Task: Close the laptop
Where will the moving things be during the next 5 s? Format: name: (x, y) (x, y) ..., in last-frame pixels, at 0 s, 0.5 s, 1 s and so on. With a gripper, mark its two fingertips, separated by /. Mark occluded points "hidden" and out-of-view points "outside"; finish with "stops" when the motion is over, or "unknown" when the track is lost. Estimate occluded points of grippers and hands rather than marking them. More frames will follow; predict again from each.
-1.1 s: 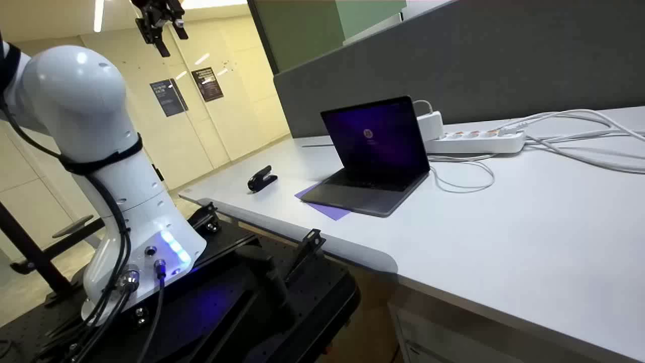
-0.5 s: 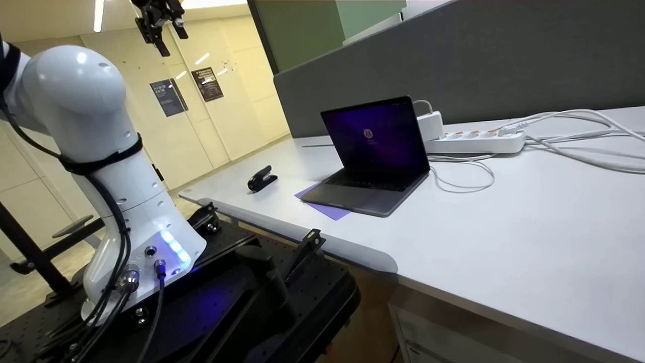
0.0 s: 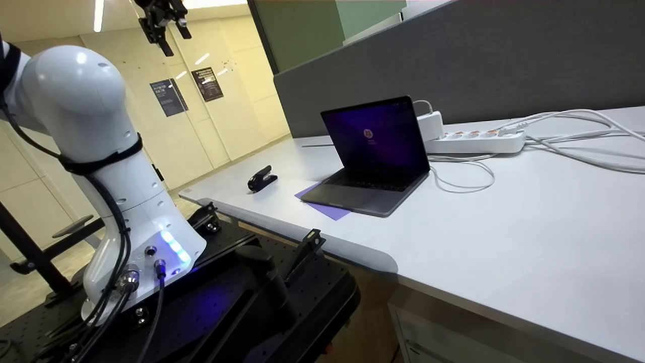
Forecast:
black two-finger gripper: (169, 55)/(187, 38) (200, 62)/(221, 48) (219, 72)/(243, 62) (224, 80)/(250, 72) (255, 81)/(282, 70) (289, 82)/(316, 73) (309, 85)/(336, 77) (323, 87)/(350, 79) (336, 88)/(363, 81) (350, 97)/(377, 90) (353, 106)/(380, 100)

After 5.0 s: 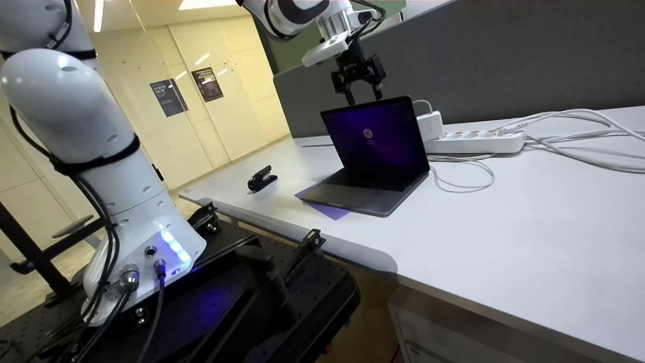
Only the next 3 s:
gray laptop: (372, 162) (371, 162) (370, 166) (367, 174) (366, 181) (366, 185) (367, 188)
black two-finger gripper: (353, 106)/(380, 100) (349, 111)/(376, 105) (341, 118)/(369, 113) (329, 138)/(355, 134) (323, 158)/(349, 156) (327, 175)/(352, 174) (331, 192)/(355, 191)

